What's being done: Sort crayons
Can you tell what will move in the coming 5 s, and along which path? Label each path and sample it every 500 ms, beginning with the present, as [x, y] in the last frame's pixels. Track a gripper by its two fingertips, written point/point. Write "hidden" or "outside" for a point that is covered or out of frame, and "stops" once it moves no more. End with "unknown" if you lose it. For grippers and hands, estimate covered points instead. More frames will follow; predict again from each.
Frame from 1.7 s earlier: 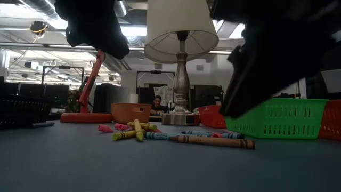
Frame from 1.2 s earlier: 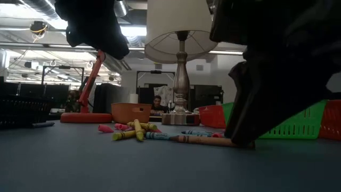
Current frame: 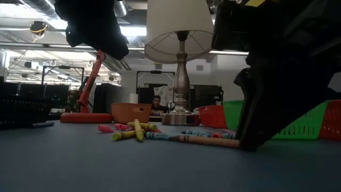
brown crayon: [212, 141] [210, 139] [207, 138] [209, 117] [210, 96] [213, 81] [220, 90] [224, 100] hidden hidden hidden
robot's left gripper: [123, 60]/[126, 55] [123, 60]/[126, 55] [119, 62]/[121, 57] [91, 75]/[90, 71] [97, 74]/[97, 70] [115, 78]/[117, 76] [125, 83]/[129, 82] [121, 70]/[125, 70] [124, 72]/[128, 71] [126, 81]/[130, 81] [124, 97]/[128, 98]
robot's right gripper: [242, 152]/[238, 149] [240, 150]/[239, 149] [242, 141]/[241, 140] [227, 71]/[227, 72] [220, 65]/[219, 65] [228, 80]/[228, 80] [232, 88]/[232, 88] [235, 101]/[235, 100] [234, 102]/[235, 101] [231, 102]/[233, 100] [230, 96]/[231, 94]

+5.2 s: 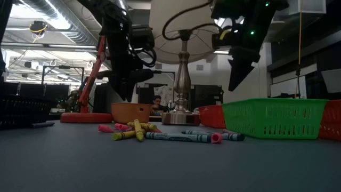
robot's left gripper: [126, 101]/[130, 101] [126, 102]/[130, 102] [126, 103]/[131, 103] [126, 113]/[130, 114] [125, 117]/[130, 117] [124, 109]/[128, 109] [126, 88]/[130, 87] [130, 76]/[134, 74] [143, 56]/[146, 52] [141, 42]/[144, 36] [138, 36]/[140, 30]
robot's right gripper: [229, 91]/[230, 90] [228, 89]/[228, 88] [226, 88]/[227, 87] [226, 88]/[227, 87] [226, 88]/[227, 87] [226, 88]/[227, 87] [230, 82]/[230, 82] [251, 74]/[247, 75] [259, 78]/[252, 78] [268, 110]/[259, 108] [261, 126]/[256, 125]

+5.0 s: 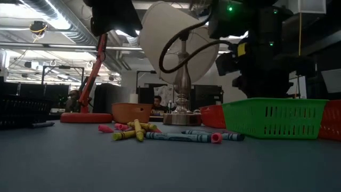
purple crayon: hidden hidden hidden hidden hidden [230, 77] [189, 31] [173, 12] [172, 9] [172, 9] [155, 35]
green plastic basket: [275, 118] [275, 118] [275, 118] [272, 118] [267, 118] [263, 118] stops
robot's left gripper: [138, 36]/[140, 30] [137, 35]/[139, 28] [139, 33]/[141, 26] [139, 33]/[141, 27] [133, 21]/[134, 12] [134, 11]/[135, 2] outside outside outside outside [163, 9]/[163, 9]
robot's right gripper: [261, 126]/[256, 125] [260, 130]/[256, 129] [262, 141]/[257, 139] [260, 141]/[260, 140] [255, 121]/[254, 121] [239, 85]/[238, 85] [178, 22]/[178, 23] outside outside outside/[165, 0] [183, 22]/[180, 30]

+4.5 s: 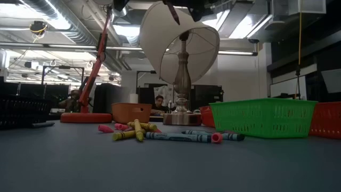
purple crayon: [172, 9] [155, 35] [139, 61] hidden hidden hidden hidden hidden hidden hidden hidden
blue crayon: [213, 135] [213, 135] [213, 135] [213, 135] [213, 135] [213, 135] [213, 135] [213, 135] [213, 135] [208, 135] [202, 135]
green plastic basket: [263, 118] [263, 118] [263, 118] [263, 118] [263, 118] [263, 118] [262, 118] [259, 118] [257, 118] [255, 118] [254, 118]
red plastic basket: [324, 120] [324, 120] [324, 120] [324, 120] [324, 120] [324, 120] [323, 120] [322, 120] [321, 120] [319, 120] [317, 120]
robot's left gripper: outside [163, 9]/[163, 9] [137, 58]/[137, 58] [133, 66]/[133, 66] [130, 67]/[133, 68] [132, 69]/[135, 69] [132, 69]/[135, 69] [132, 69]/[135, 69] [133, 68]/[135, 69] [136, 65]/[138, 65] [136, 58]/[138, 57]
robot's right gripper: outside/[165, 0] [183, 22]/[180, 30] [205, 46]/[200, 52] [205, 46]/[200, 52] [228, 65]/[221, 69] [248, 104]/[240, 102] [240, 118]/[233, 115] [243, 135]/[236, 132] [242, 137]/[239, 136] [239, 131]/[238, 130] [239, 112]/[238, 111]

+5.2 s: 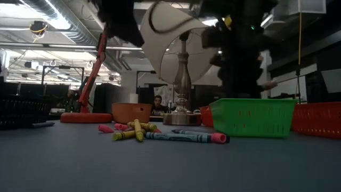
purple crayon: hidden hidden [161, 45] [157, 38] [157, 38] [157, 39] [145, 60] [135, 71] hidden hidden hidden
robot's left gripper: [142, 47]/[143, 45] [141, 30]/[141, 25] [143, 31]/[144, 27] [150, 29]/[151, 25] [150, 28]/[150, 27] [150, 30]/[151, 30] [141, 54]/[141, 54] [131, 66]/[132, 67] [130, 72]/[132, 72] [134, 62]/[135, 60] [141, 35]/[138, 25]
robot's right gripper: [228, 98]/[227, 98] [173, 62]/[173, 63] [158, 43]/[158, 44] [154, 35]/[154, 37] [154, 36]/[154, 37] [154, 35]/[154, 39] [170, 51]/[170, 57] [175, 56]/[175, 62] [178, 52]/[177, 58] [188, 49]/[186, 56] [201, 54]/[196, 61]

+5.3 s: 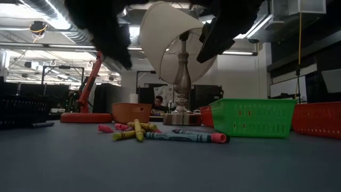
yellow crayon: [128, 134] [128, 134] [128, 134] [140, 134] [148, 131] [151, 126] [161, 91] [190, 59] [199, 48] [199, 47] [202, 53]
yellow crayon: [139, 130] [139, 130] [139, 130] [141, 131] [133, 133] [119, 135] [116, 135] stops
yellow crayon: [142, 126] [142, 126] [142, 126] [150, 127] [155, 129] [155, 131] [158, 130] stops
blue crayon: [177, 137] [177, 137] [177, 137] [179, 137] [173, 144] [161, 154] [138, 175] hidden hidden hidden hidden
blue crayon: [201, 135] [201, 135] [201, 135] [207, 136] [217, 137] [227, 137] stops
pink eraser cap: [155, 132] [155, 132] [155, 132] [176, 133] [192, 134] stops
robot's left gripper: [131, 67]/[127, 57] [117, 126]/[117, 124] [119, 142]/[124, 142] [122, 142]/[124, 142] [120, 136]/[120, 137] [125, 132]/[125, 132] [138, 93]/[138, 93] [168, 62]/[168, 62] [180, 54]/[181, 54] stops
robot's right gripper: [202, 56]/[198, 62] [202, 56]/[199, 63] [202, 57]/[198, 63] [202, 57]/[198, 63] [202, 57]/[198, 63] [202, 57]/[198, 63] [195, 51]/[191, 57] [192, 36]/[186, 45] [203, 47]/[196, 55] [204, 48]/[197, 55] [200, 52]/[200, 53]

